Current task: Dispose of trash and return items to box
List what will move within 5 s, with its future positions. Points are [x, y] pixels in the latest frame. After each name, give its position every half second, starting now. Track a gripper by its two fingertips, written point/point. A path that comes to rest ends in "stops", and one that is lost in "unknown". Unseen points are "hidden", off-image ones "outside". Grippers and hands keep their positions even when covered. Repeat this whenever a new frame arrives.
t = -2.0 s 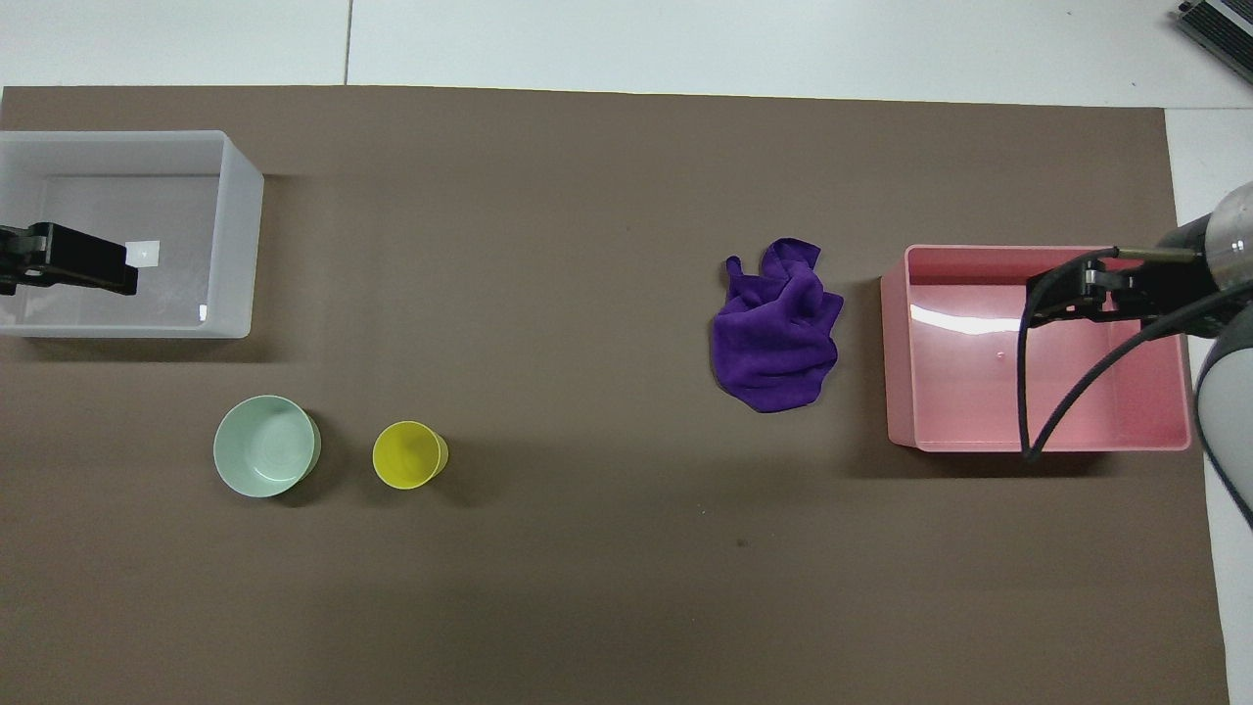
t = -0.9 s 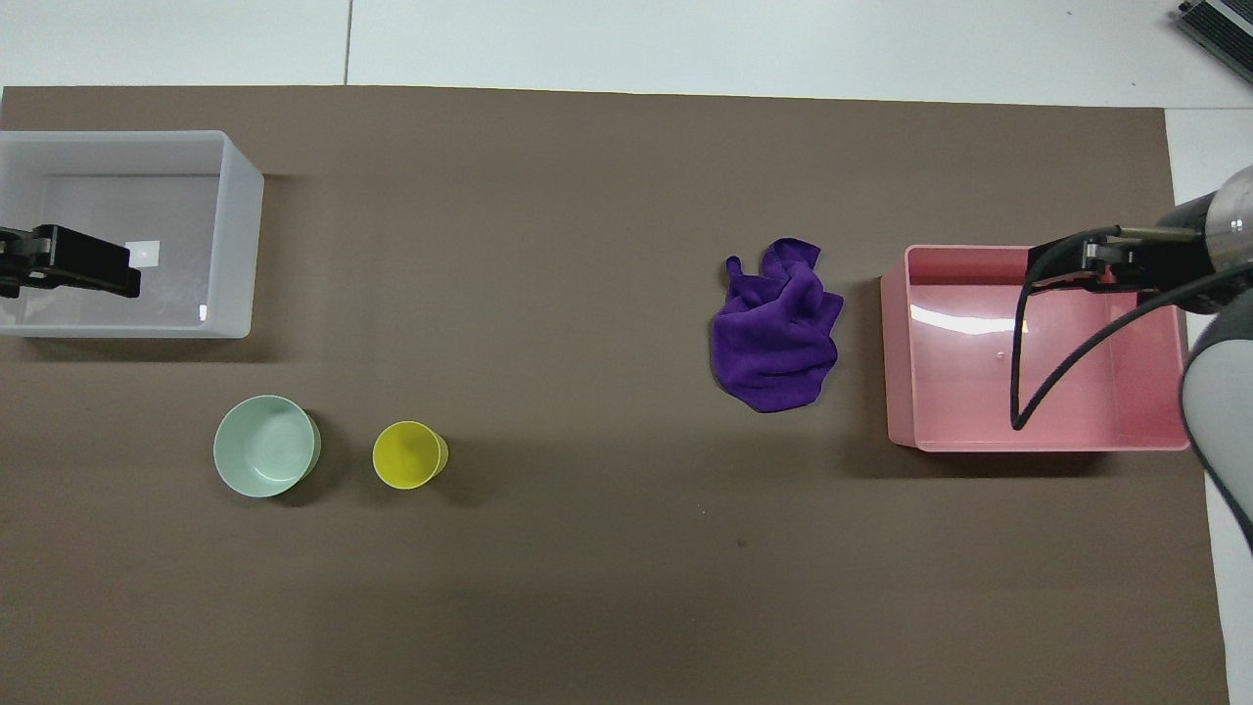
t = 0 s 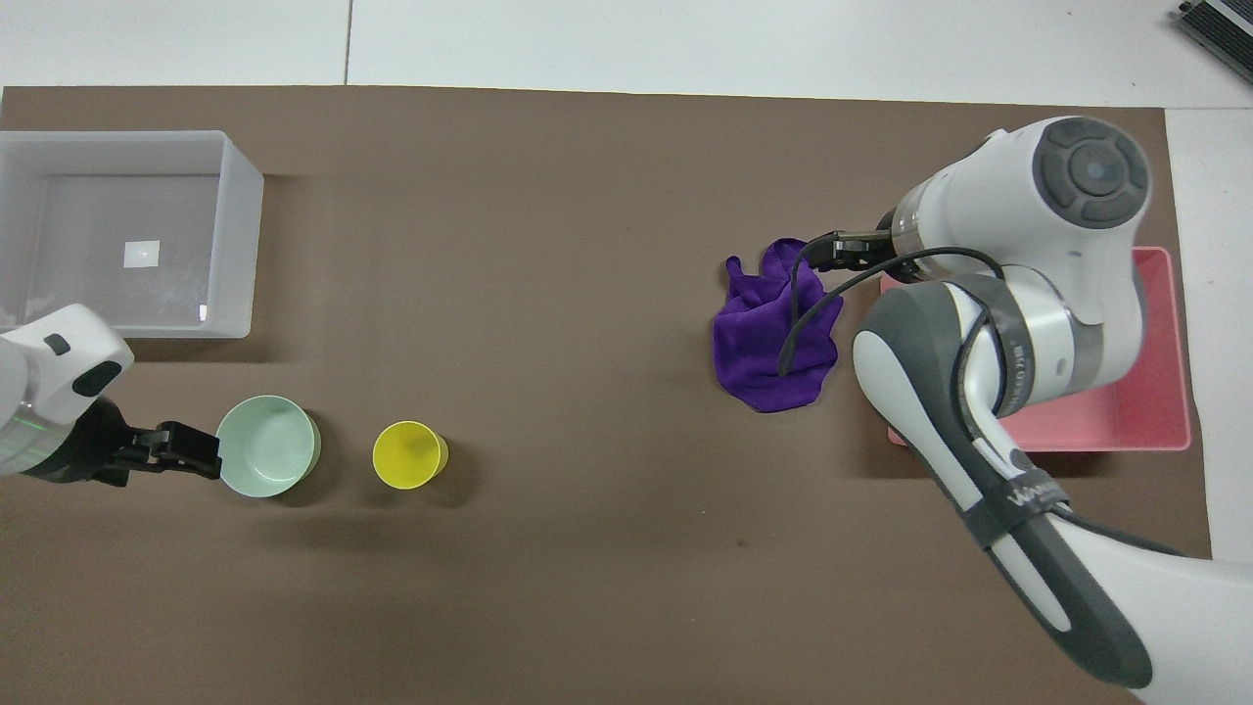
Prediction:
mint green bowl: [266, 446] [266, 446] [266, 446] [270, 445] [166, 360] [120, 281] [153, 249] stops
purple cloth: [775, 329] [775, 329] [775, 329] [792, 322] [860, 313] [942, 326] [1009, 352] [1001, 352] [980, 357] [967, 360] [967, 360]
robot's left gripper: [223, 473]/[140, 483] [259, 455]/[189, 471] [250, 465]/[230, 469] [225, 450]/[222, 450] [89, 361]/[87, 362] [109, 267]/[106, 269] [119, 273]/[117, 274] [122, 278]/[120, 280] [128, 272]/[101, 288] [97, 210]/[28, 236] [192, 332]/[108, 342]
robot's right gripper: [889, 271]/[813, 270] [844, 302]/[775, 303] [800, 320]/[770, 322] [808, 299]/[805, 299] [885, 305]/[881, 305] [1000, 314]/[996, 313] [1041, 341]/[1037, 341] [1023, 338]/[1016, 337] [1070, 324]/[1006, 313] [1126, 320]/[1027, 307] [1125, 328]/[1021, 317]

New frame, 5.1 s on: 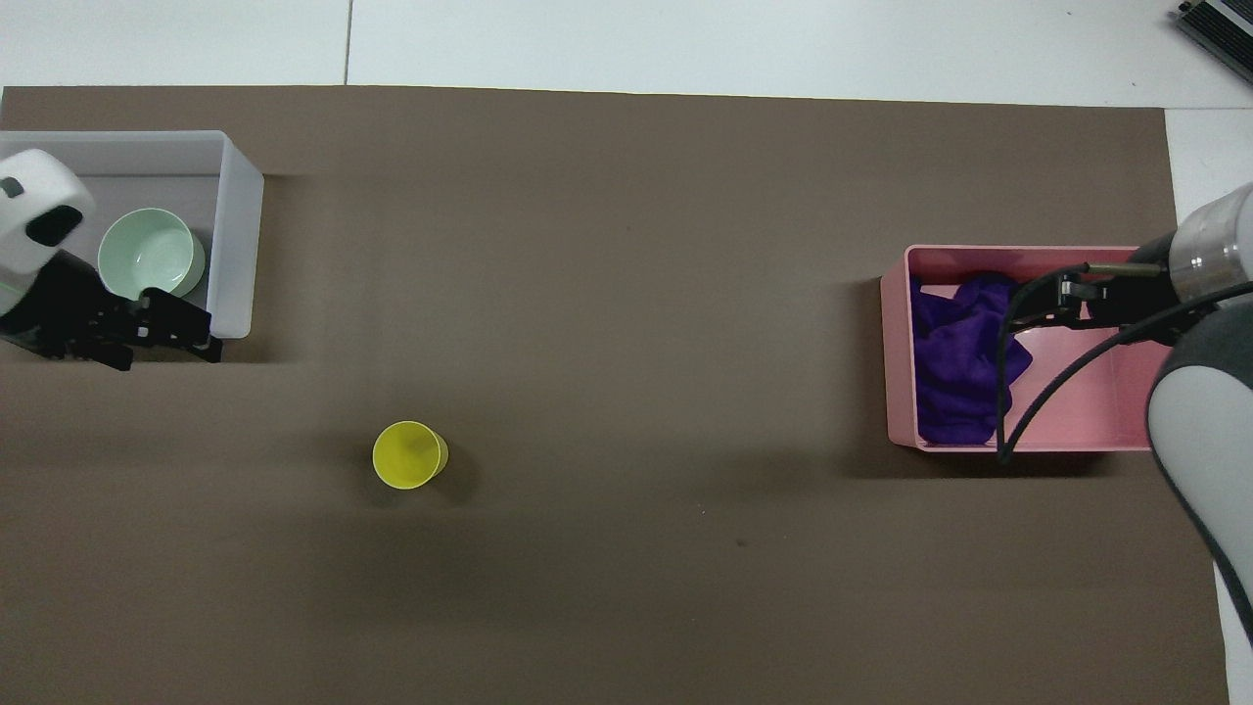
yellow cup: [409, 454] [409, 454] [409, 454] [409, 454] [409, 454] [409, 454] [409, 454] [395, 446] [362, 428] [260, 374] [179, 328]
robot's left gripper: [215, 352]/[131, 360] [298, 409]/[222, 413] [303, 430]/[228, 433] [291, 428]/[216, 432] [287, 429]/[212, 434] [359, 440]/[289, 443] [416, 467]/[363, 472] [379, 454]/[377, 454] [306, 418]/[303, 419] [240, 388]/[237, 389] [126, 332]/[124, 334]
robot's right gripper: [1118, 333]/[1014, 323] [1103, 353]/[999, 345] [1104, 356]/[1000, 348] [1111, 351]/[1007, 340] stops

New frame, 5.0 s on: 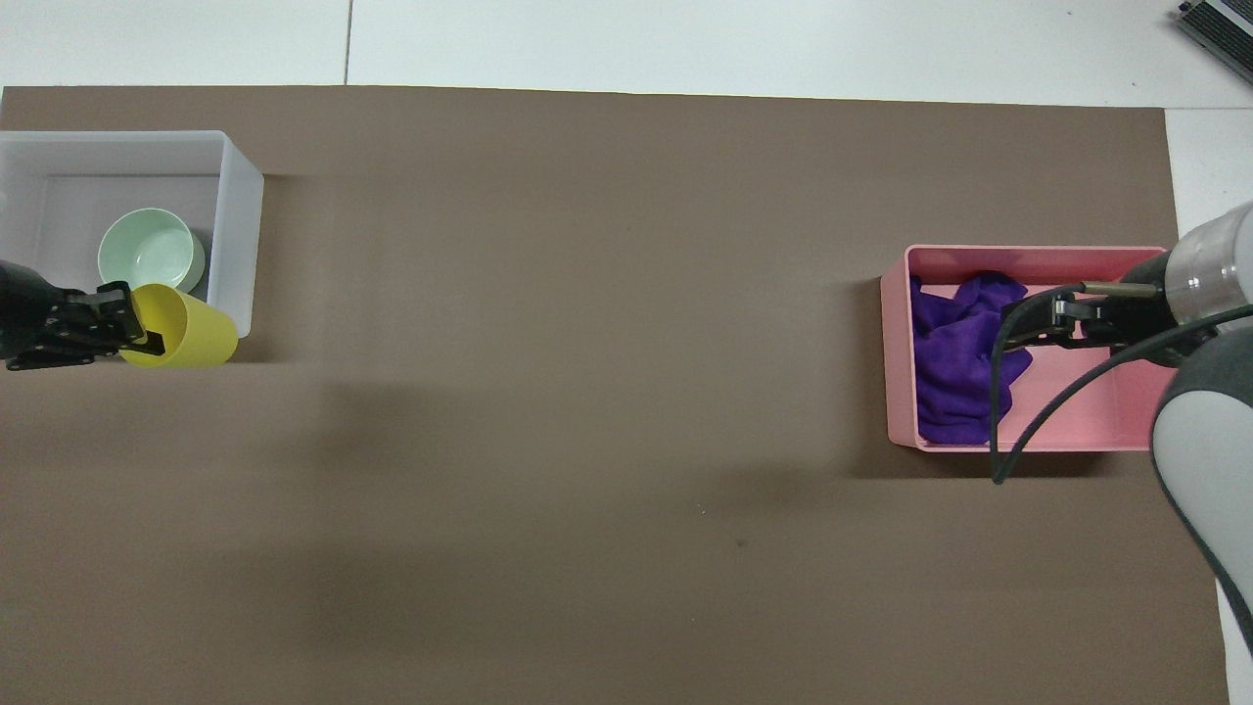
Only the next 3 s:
yellow cup: [178, 327] [80, 260] [49, 209] [96, 218] [138, 237] [146, 243] [149, 245]
robot's left gripper: [126, 332]/[123, 334] [35, 277]/[33, 278] [3, 216]/[1, 218] [70, 237]/[68, 239] [127, 257]/[116, 263] [101, 219]/[34, 253] [104, 281]/[4, 301]

